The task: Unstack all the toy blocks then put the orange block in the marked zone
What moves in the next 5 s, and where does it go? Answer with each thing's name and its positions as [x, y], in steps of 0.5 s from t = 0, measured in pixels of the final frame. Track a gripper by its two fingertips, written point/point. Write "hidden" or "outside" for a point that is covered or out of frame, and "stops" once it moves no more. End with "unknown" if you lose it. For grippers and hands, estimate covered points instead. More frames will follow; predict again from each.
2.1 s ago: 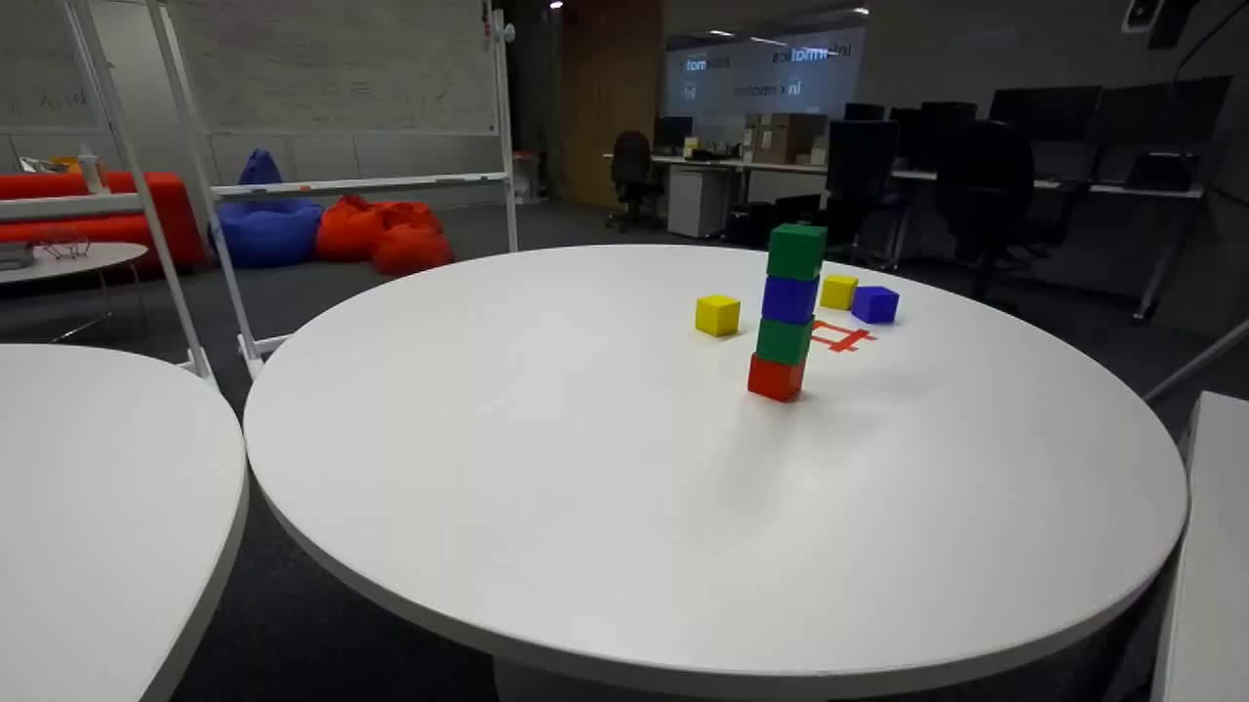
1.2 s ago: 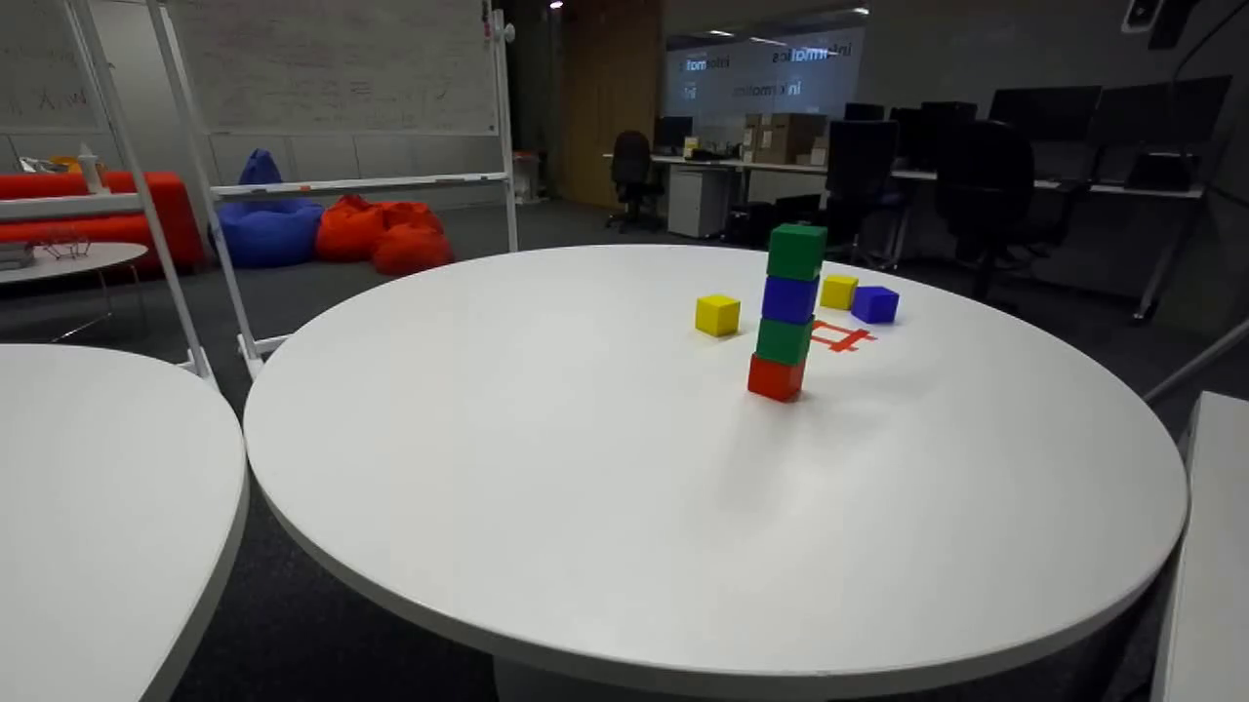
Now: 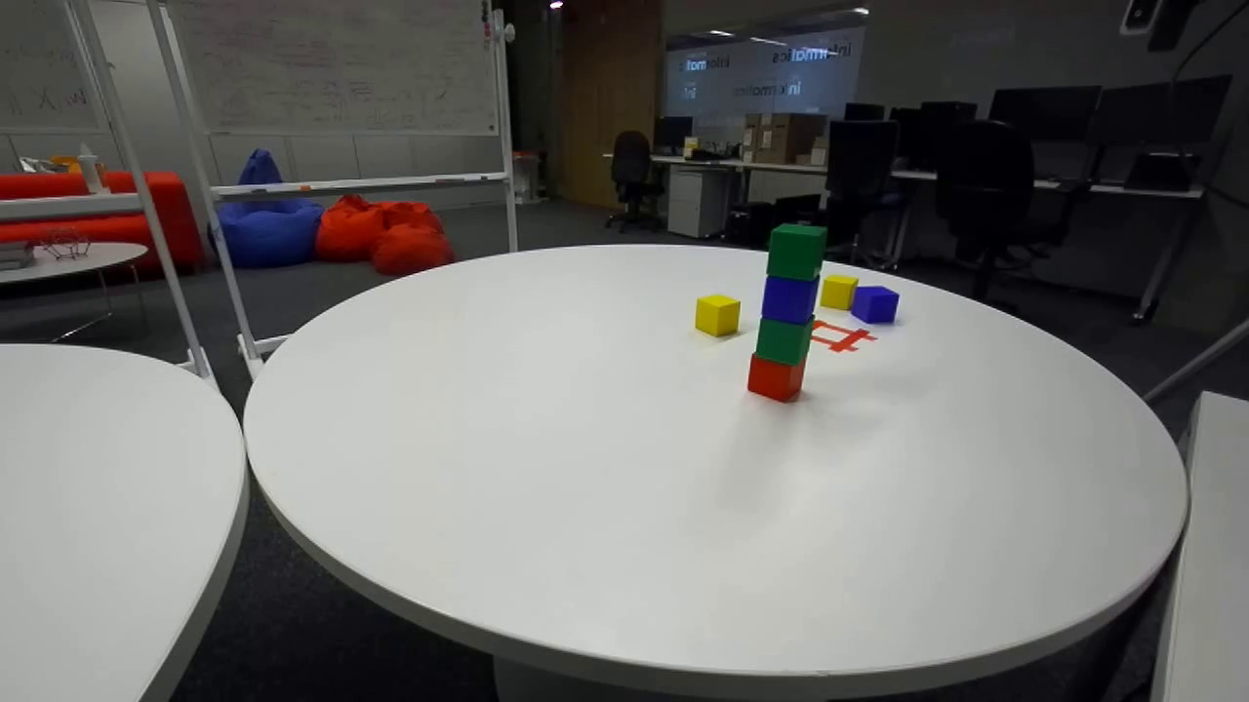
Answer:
gripper: [1161, 48]/[1136, 34] [1151, 56]/[1135, 48] [1137, 62]/[1136, 62] [1123, 76]/[1122, 76] [1106, 95]/[1106, 95] [1097, 102]/[1097, 102] [1062, 97]/[1062, 97] [1075, 79]/[1074, 79] [1129, 67]/[1104, 63] [1165, 56]/[1110, 49] [1116, 63]/[1070, 62]

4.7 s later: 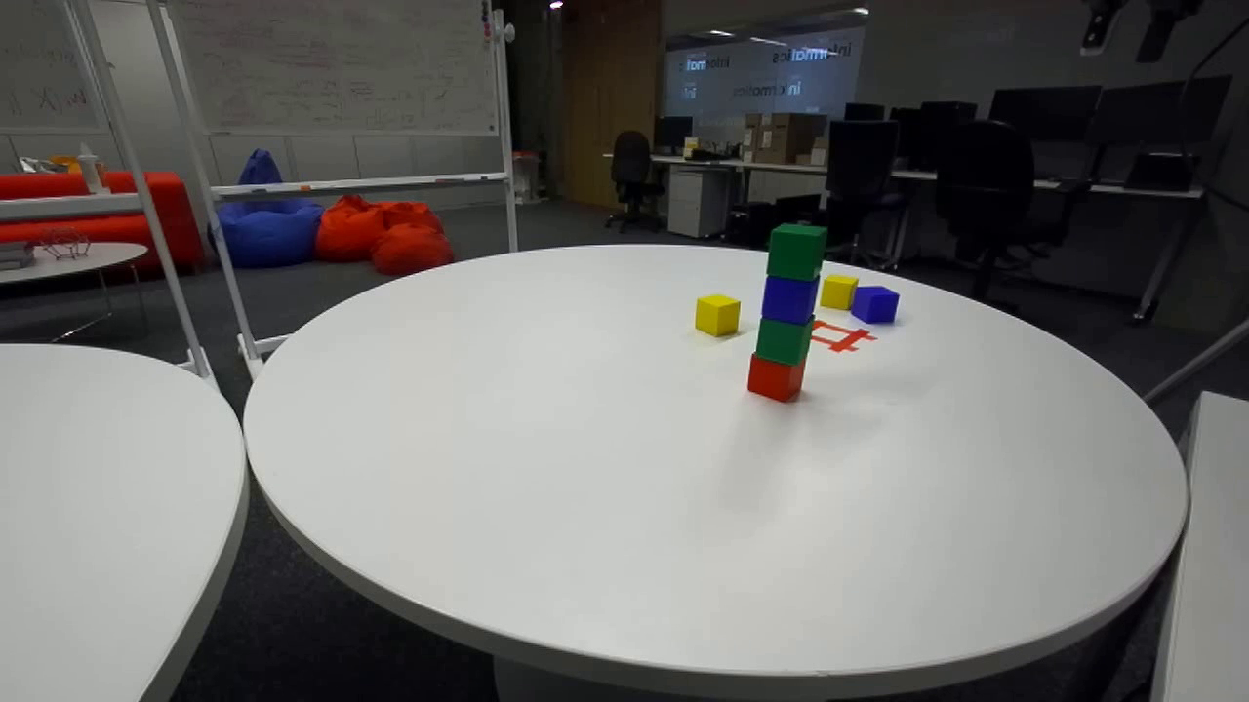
gripper: [1147, 60]/[1095, 54] [1087, 68]/[1048, 70] [1040, 91]/[1015, 101] [1030, 96]/[1010, 107] [1030, 96]/[1010, 108] [1024, 106]/[1005, 120] [963, 137]/[959, 164] [912, 138]/[916, 174] [910, 138]/[913, 174] [860, 145]/[879, 173] [823, 158]/[865, 175]

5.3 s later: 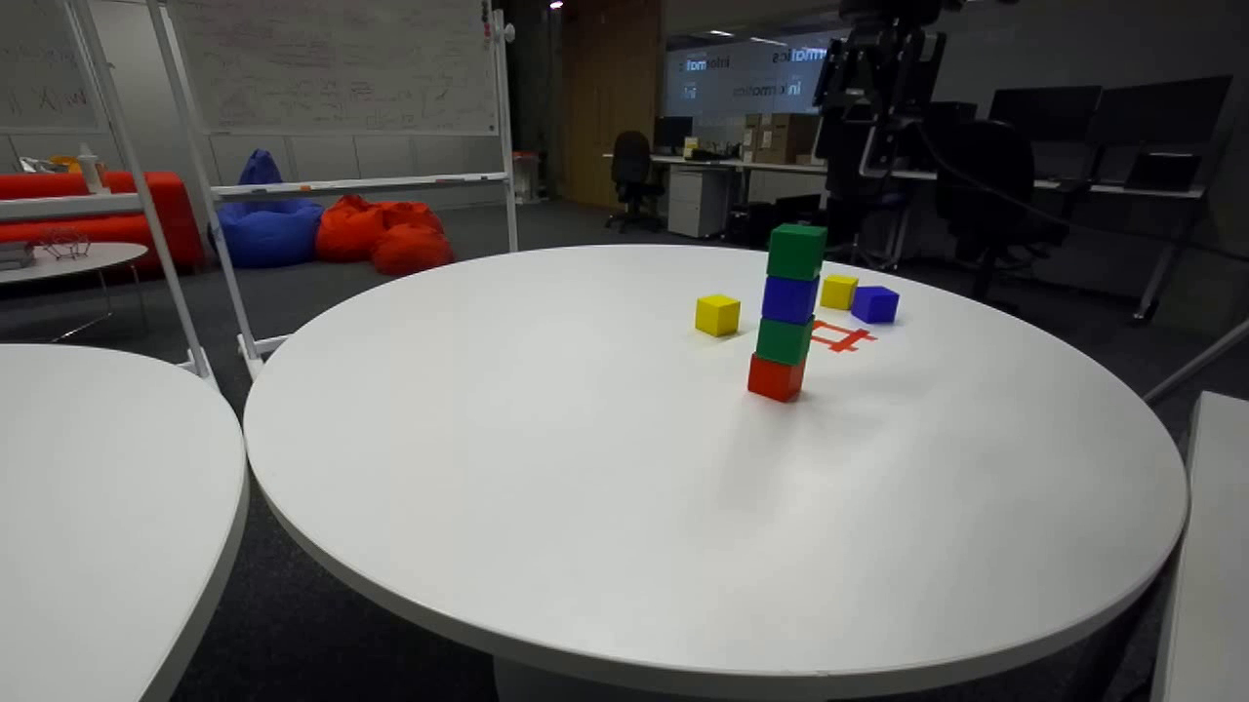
gripper: [821, 158]/[866, 175] [820, 157]/[860, 173] [805, 152]/[813, 148] [796, 146]/[797, 138] [789, 137]/[772, 118] [775, 122]/[749, 97] [788, 129]/[756, 108] [820, 144]/[783, 130] [830, 148]/[793, 135] stops

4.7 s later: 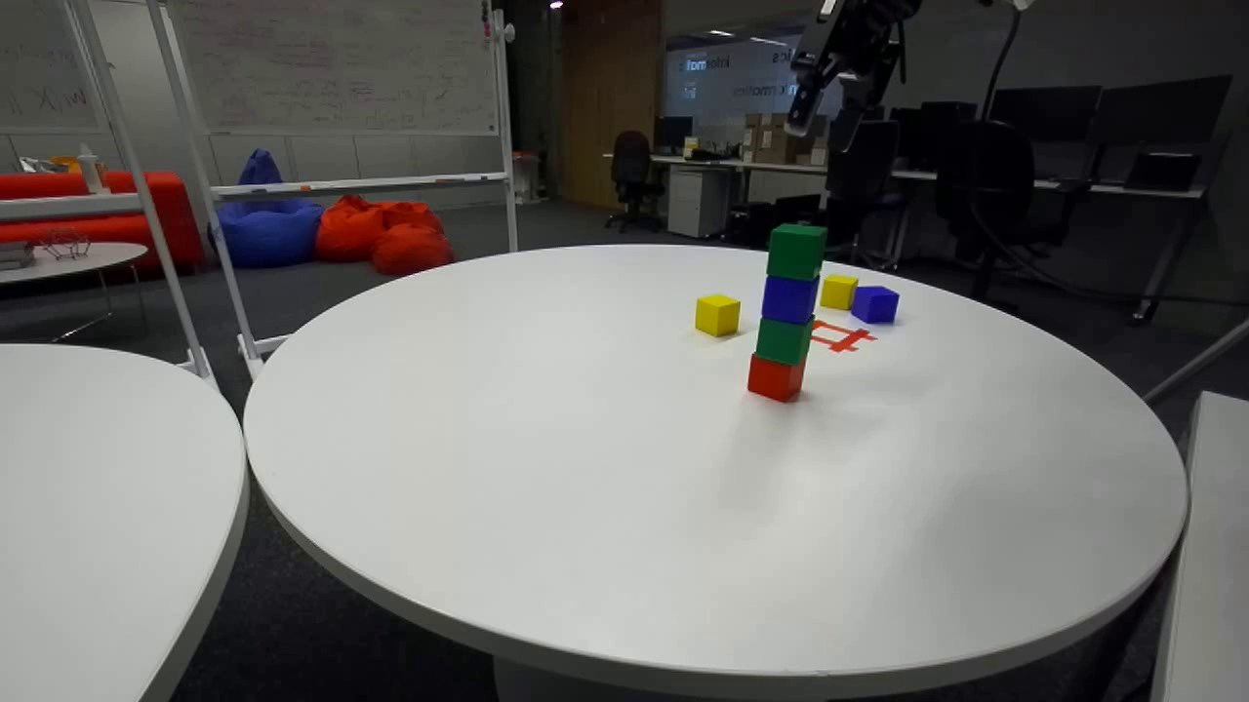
gripper: [832, 149]/[794, 136] [833, 150]/[794, 137] [834, 151]/[789, 136] [835, 153]/[790, 139] [836, 166]/[787, 157] [835, 172]/[785, 165] [836, 174]/[783, 168] [825, 165]/[770, 155] [824, 163]/[770, 154] [824, 172]/[770, 164] [820, 183]/[765, 177]

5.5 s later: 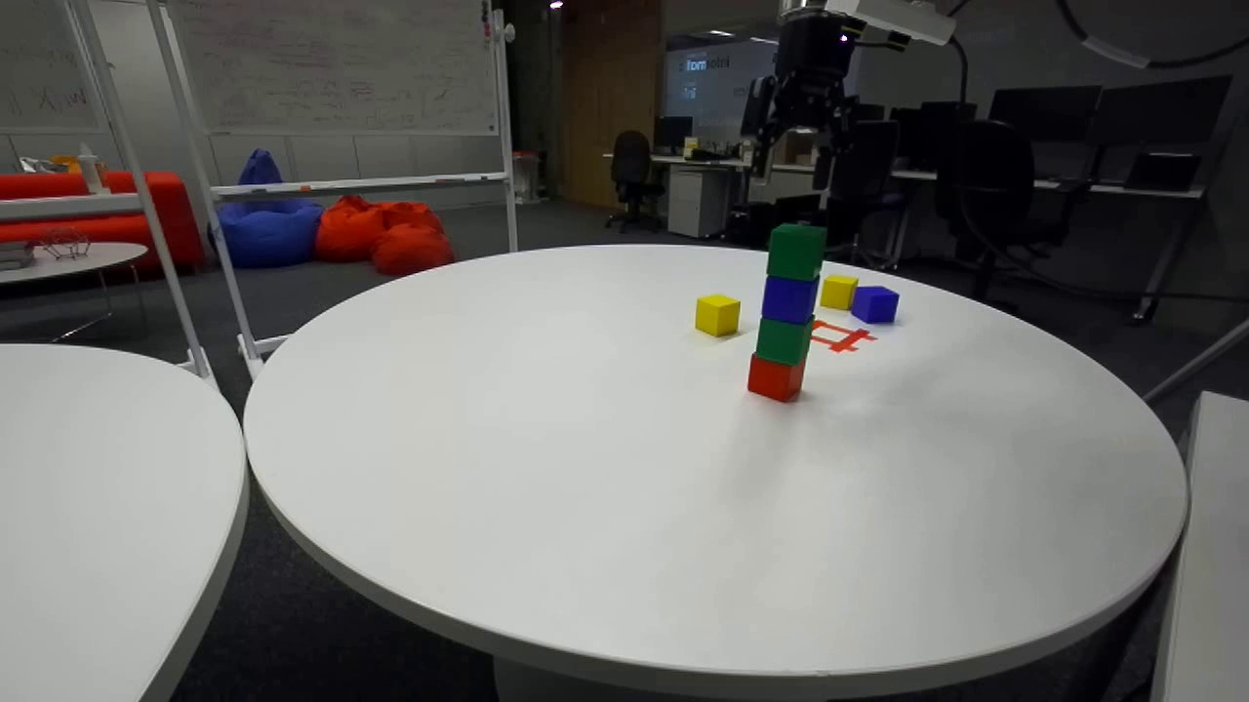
gripper: [817, 191]/[762, 186] [815, 195]/[760, 192] [816, 199]/[762, 197] [845, 208]/[797, 219] [846, 208]/[799, 221] [843, 210]/[796, 223] [849, 211]/[806, 229] [850, 210]/[807, 229] [849, 208]/[806, 227] [859, 166]/[815, 184] [860, 169]/[818, 187]

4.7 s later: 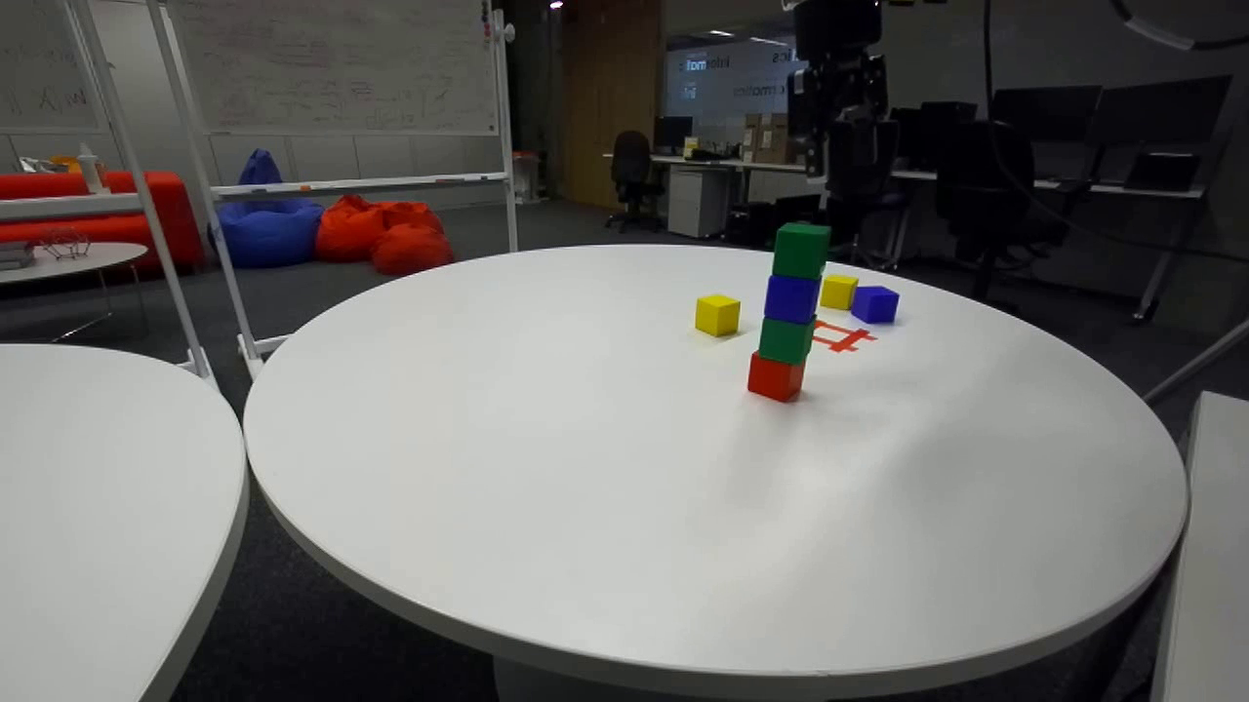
gripper: [862, 165]/[819, 183] [858, 172]/[817, 190] [851, 180]/[820, 202] [849, 179]/[822, 203] [823, 180]/[800, 202] [805, 184]/[784, 206] [806, 185]/[784, 207] [808, 198]/[785, 221] [807, 202]/[784, 225] [804, 209]/[783, 232] [803, 217]/[782, 242]

